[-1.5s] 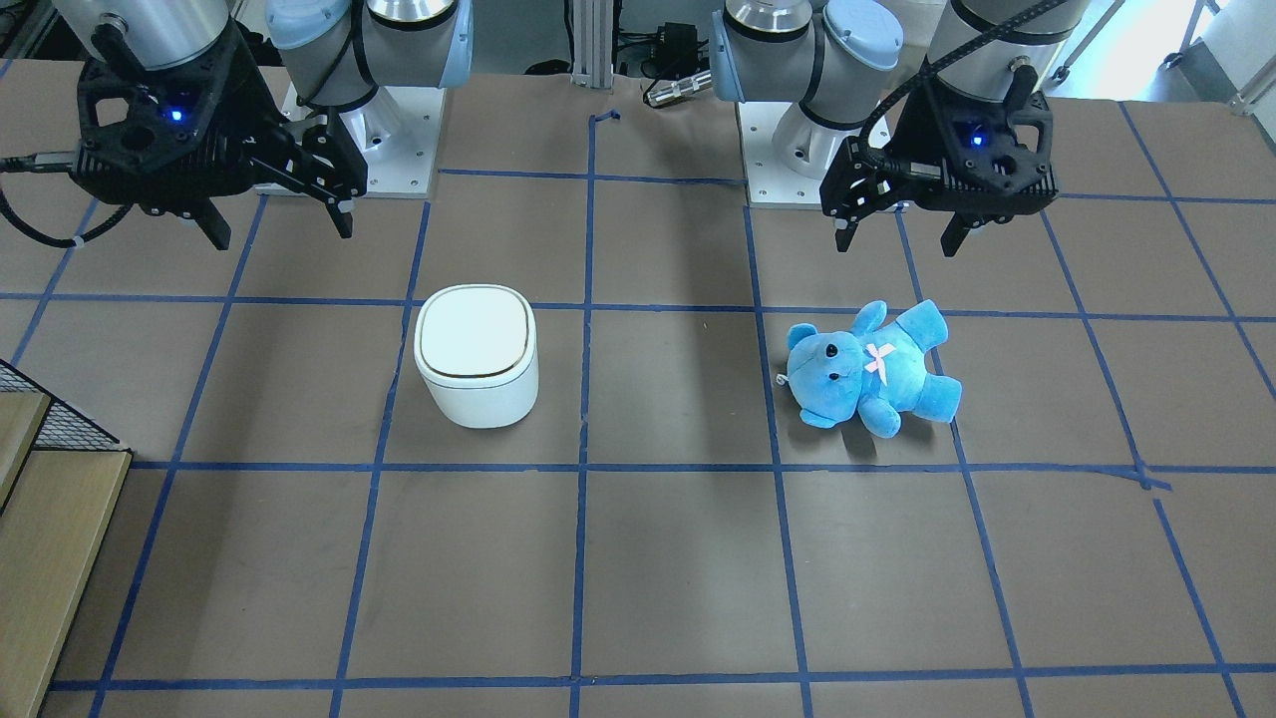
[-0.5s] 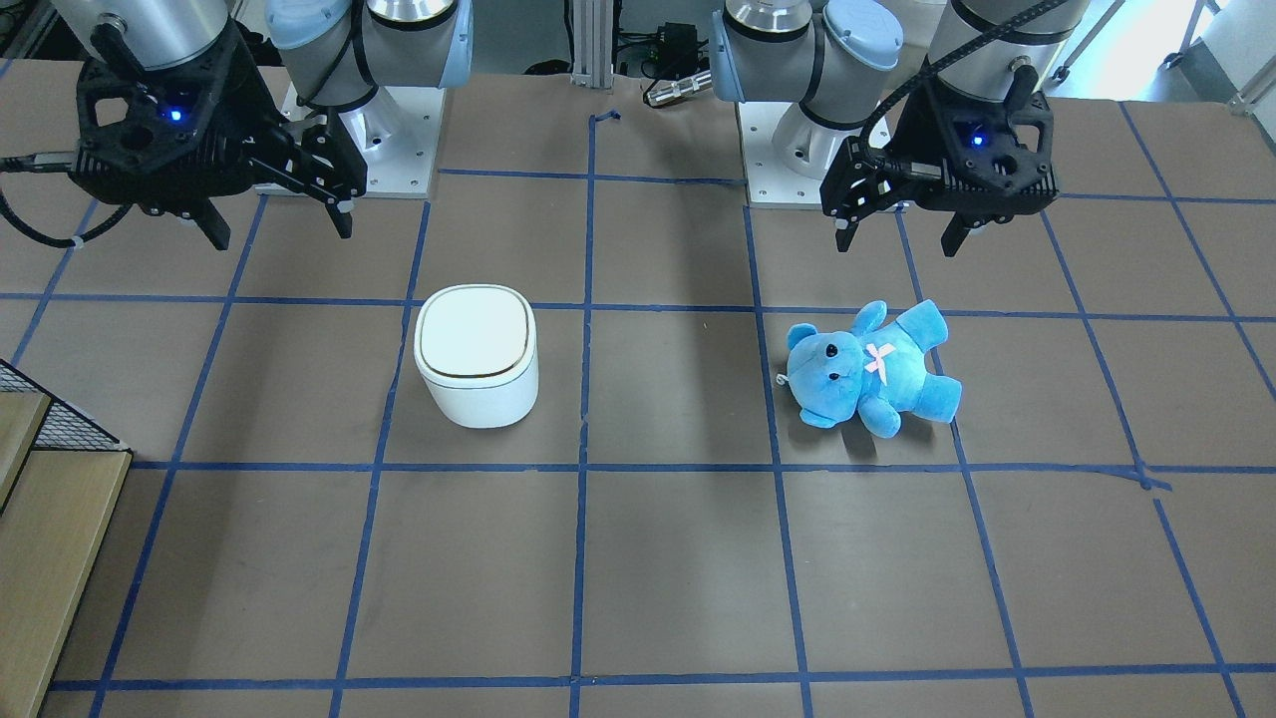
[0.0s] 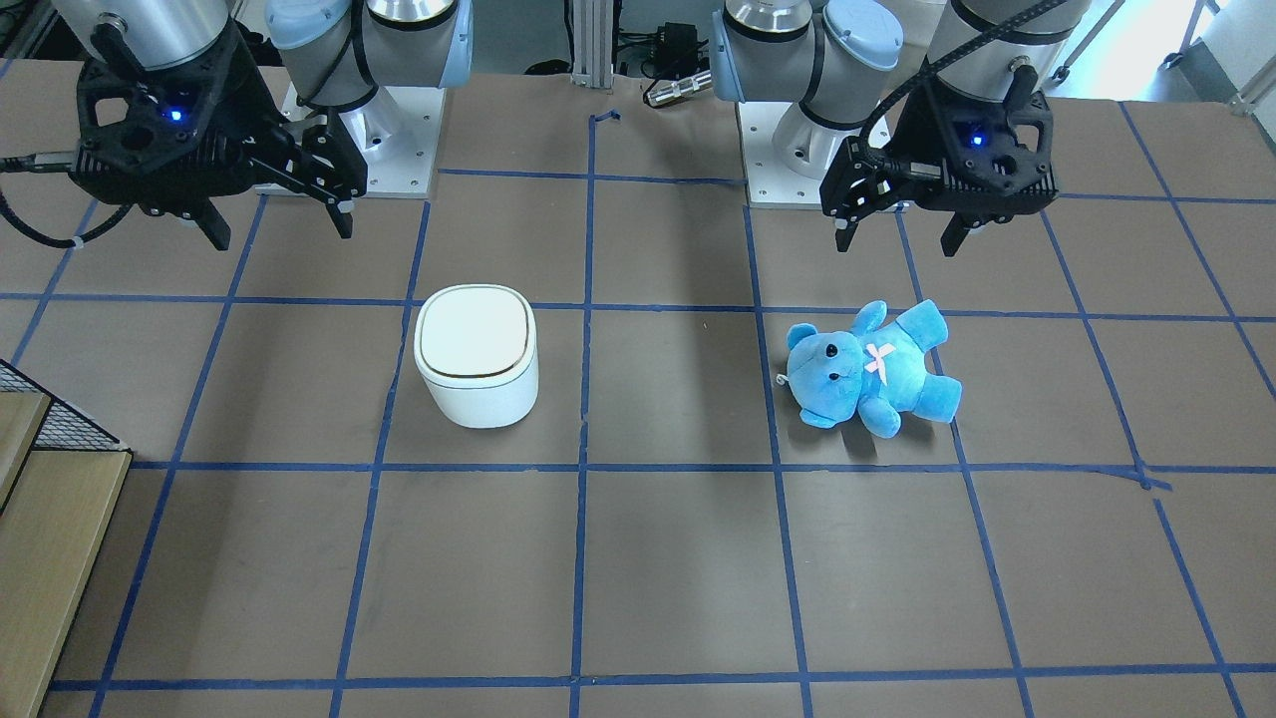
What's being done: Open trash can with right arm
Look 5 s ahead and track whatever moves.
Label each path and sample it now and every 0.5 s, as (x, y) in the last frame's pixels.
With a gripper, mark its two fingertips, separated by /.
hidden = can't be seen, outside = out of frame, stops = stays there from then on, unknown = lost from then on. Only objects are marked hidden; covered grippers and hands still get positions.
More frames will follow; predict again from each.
robot's right gripper: (344, 233)/(232, 242) (344, 233)/(232, 242) (355, 233)/(245, 237) (443, 248)/(341, 243) (504, 266)/(410, 259) (498, 275)/(415, 282) (468, 286)/(454, 287) (463, 289)/(463, 289) (464, 315)/(463, 315) (449, 338)/(449, 338) (439, 342)/(439, 342)

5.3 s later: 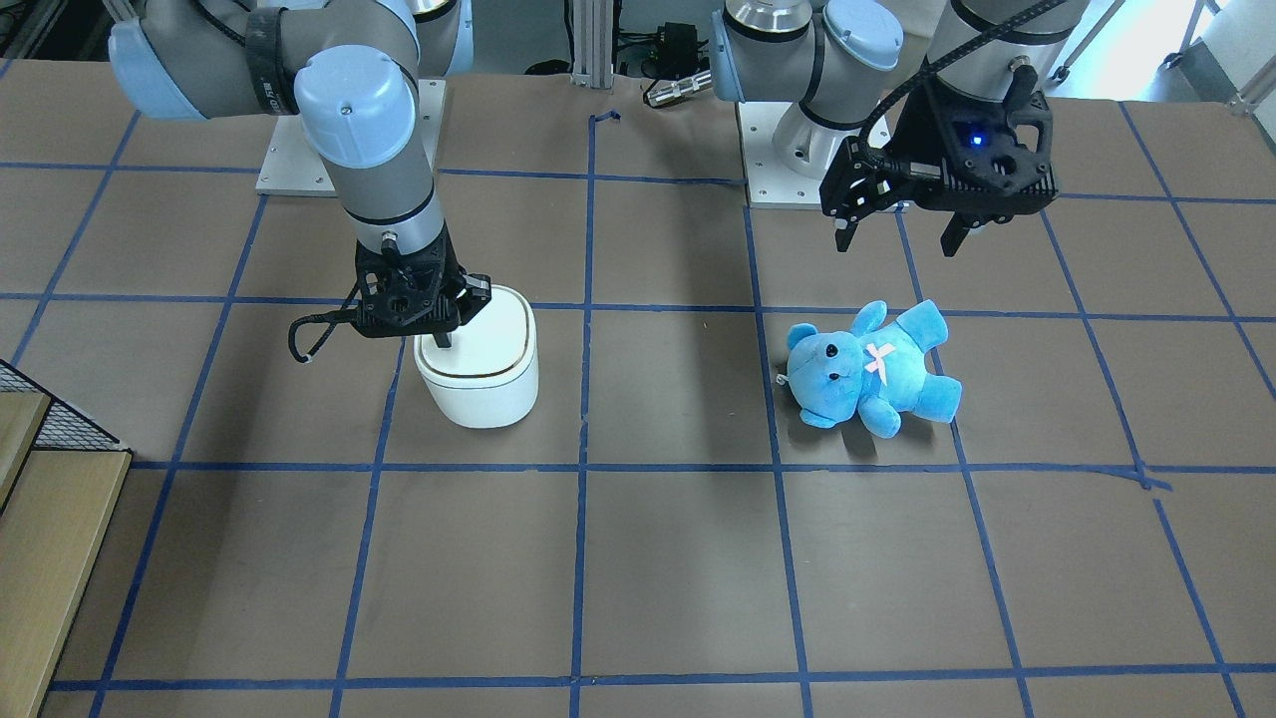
white trash can lid: (475, 329) (475, 329) (475, 327) (476, 324) (481, 319) (486, 313) stops
robot's right gripper: (444, 342)/(444, 342) (444, 343)/(444, 343) (438, 335)/(438, 335) (430, 306)/(429, 306) (438, 327)/(438, 327) (430, 323)/(430, 323) (404, 285)/(404, 285) (379, 277)/(341, 279) (284, 278)/(181, 287) (230, 281)/(128, 297) (222, 286)/(123, 294)

